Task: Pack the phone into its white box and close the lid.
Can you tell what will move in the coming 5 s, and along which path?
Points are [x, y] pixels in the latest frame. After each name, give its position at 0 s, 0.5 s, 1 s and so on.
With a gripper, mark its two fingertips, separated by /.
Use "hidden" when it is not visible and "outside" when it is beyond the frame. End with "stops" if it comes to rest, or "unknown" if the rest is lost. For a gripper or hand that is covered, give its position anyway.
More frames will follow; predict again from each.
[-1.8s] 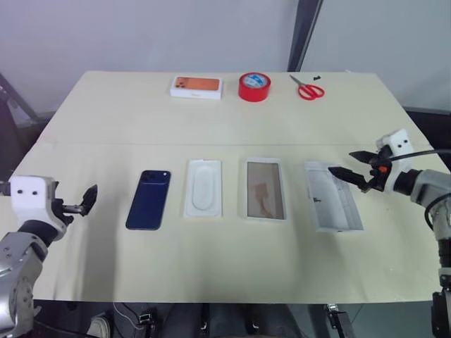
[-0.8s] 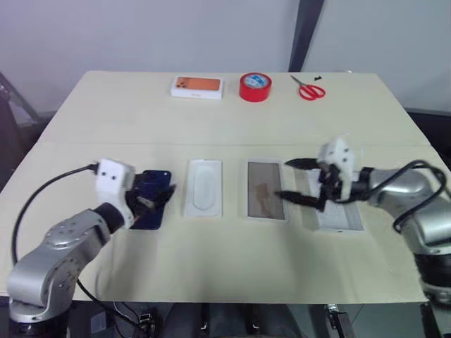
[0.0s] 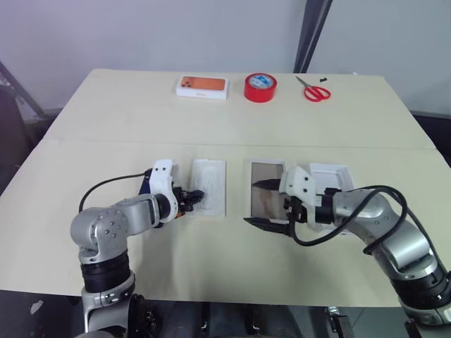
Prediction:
dark blue phone: [152, 198] [152, 198] [151, 198] [151, 198] [151, 198] [151, 198] [148, 199] [147, 199] [144, 200] stops
white insert tray: [207, 187] [202, 166] [193, 149] [192, 144] [209, 164] [222, 185] [217, 186] [215, 186] [215, 185] [215, 184] [215, 189]
white box base with brown interior: [269, 190] [269, 190] [243, 188] [225, 187] [220, 188] [221, 188] [216, 189] [214, 189] [214, 187] [214, 186] [215, 191]
white box lid with blue phone picture: [337, 199] [337, 199] [336, 198] [336, 198] [335, 197] [335, 198] [332, 196] [330, 195] [328, 194] stops
left gripper: [204, 193]/[199, 195] [190, 171]/[190, 184] [181, 156]/[179, 169] [178, 151]/[174, 164] [196, 168]/[191, 181] [212, 185]/[203, 199] [197, 175]/[173, 180] [181, 194]/[156, 183] [176, 213]/[154, 192] stops
right gripper: [243, 219]/[252, 185] [252, 239]/[254, 214] [222, 223]/[225, 212] [207, 221]/[212, 201] [226, 213]/[234, 183] [241, 201]/[251, 173] [229, 179]/[232, 169] [214, 167]/[215, 164] [212, 168]/[213, 165] [211, 187]/[211, 184] [209, 207]/[210, 204]

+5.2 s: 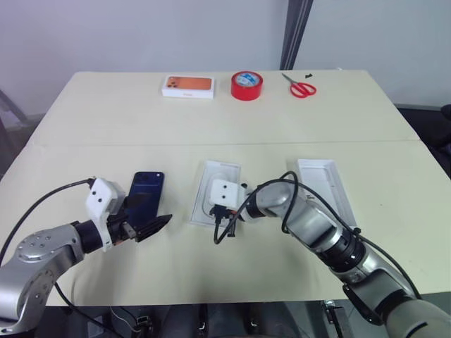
dark blue phone: [142, 201] [142, 201] [144, 200] [147, 199] [147, 199] [147, 199] [149, 199] [170, 202] [170, 204] stops
white insert tray: [216, 193] [216, 193] [216, 195] [230, 198] [238, 204] [238, 204] [238, 204] [240, 205] [238, 205] stops
white box base with brown interior: [216, 194] [216, 194] [216, 196] [230, 199] [238, 206] [238, 206] [238, 206] [240, 206] [238, 206] stops
left gripper: [172, 215]/[151, 195] [172, 218]/[150, 198] [172, 226]/[152, 202] [171, 228]/[152, 204] [165, 218]/[143, 198] [131, 190]/[104, 191] [158, 191]/[134, 192] [168, 184]/[159, 194] [171, 189]/[159, 198] [172, 195]/[156, 202] [173, 200]/[154, 206]
right gripper: [210, 213]/[211, 209] [218, 233]/[218, 213] [220, 235]/[220, 221] [231, 234]/[232, 223] [220, 239]/[222, 211] [187, 199]/[188, 196] [170, 205]/[171, 202] [177, 204]/[178, 201] [179, 206]/[179, 203] [181, 208]/[181, 205] [183, 210]/[183, 206]

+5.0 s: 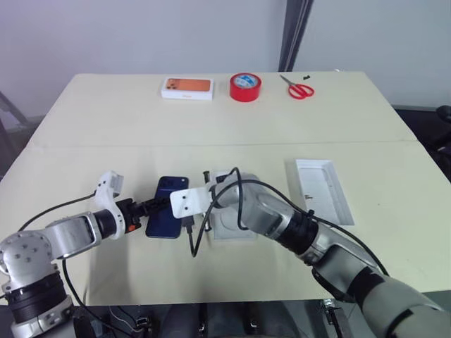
dark blue phone: [168, 206] [167, 206] [171, 204] [189, 195] [221, 191] [239, 204] [240, 206] [242, 206] [258, 208] [276, 213] [292, 215]
white box base with brown interior: [235, 206] [235, 206] [236, 206] [238, 206] [241, 206] [241, 206] [241, 206] [243, 207] [258, 210] [276, 214] [292, 217]
white box lid with blue phone picture: [324, 192] [325, 192] [326, 193] [329, 195] [334, 197] [333, 197] [332, 196] [334, 197] [339, 199] [342, 200] [345, 201]
left gripper: [173, 200]/[154, 206] [173, 201]/[156, 209] [165, 200]/[159, 207] [179, 193]/[175, 199] [211, 186]/[207, 194] [232, 196]/[217, 200] [230, 199]/[208, 201] [223, 206]/[218, 208] [237, 209]/[236, 212] [255, 214]/[254, 216] [270, 216]/[268, 218]
right gripper: [183, 210]/[183, 206] [183, 208]/[183, 204] [187, 205]/[187, 201] [212, 189]/[213, 186] [247, 183]/[248, 181] [254, 181]/[255, 179] [257, 187]/[257, 185] [263, 204]/[263, 201] [278, 212]/[278, 209] [297, 218]/[297, 215] [311, 223]/[311, 220]

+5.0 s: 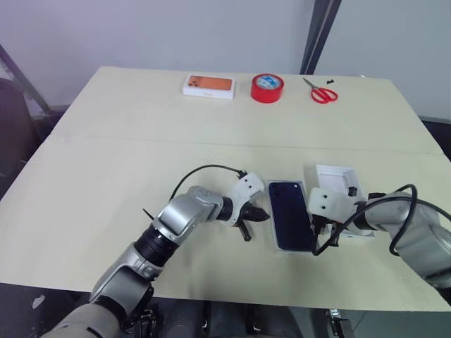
white box lid with blue phone picture: [345, 201] [340, 199] [341, 200] [327, 181] [235, 187] [249, 204] [275, 209] [283, 213] [284, 213] [288, 213] [292, 213]
left gripper: [270, 216]/[268, 218] [256, 198]/[255, 200] [252, 202]/[250, 204] [243, 190]/[242, 192] [209, 162]/[208, 164] [238, 188]/[237, 190] [263, 200]/[262, 202] [249, 193]/[247, 195] [255, 215]/[254, 217] [261, 213]/[259, 215] [266, 211]/[265, 213]
right gripper: [311, 223]/[311, 220] [314, 205]/[324, 186] [309, 201]/[325, 195] [311, 190]/[317, 189] [233, 192]/[238, 196] [252, 185]/[257, 191] [293, 175]/[298, 179] [316, 202]/[318, 193] [305, 205]/[307, 202] [309, 208]/[310, 204] [312, 210]/[314, 207]

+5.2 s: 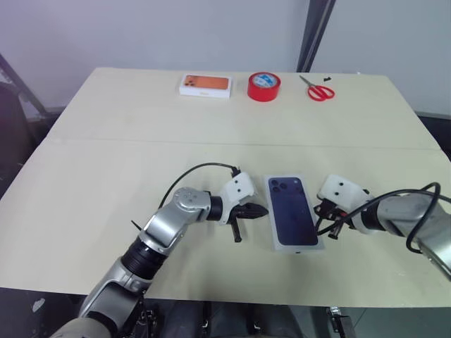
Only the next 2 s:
left gripper: [268, 211]/[267, 213] [266, 188]/[264, 190] [246, 174]/[245, 176] [216, 168]/[214, 170] [183, 173]/[181, 175]
right gripper: [314, 211]/[315, 208] [323, 211]/[324, 208] [330, 199]/[331, 197] [334, 180]/[335, 178] [338, 174]/[339, 172]

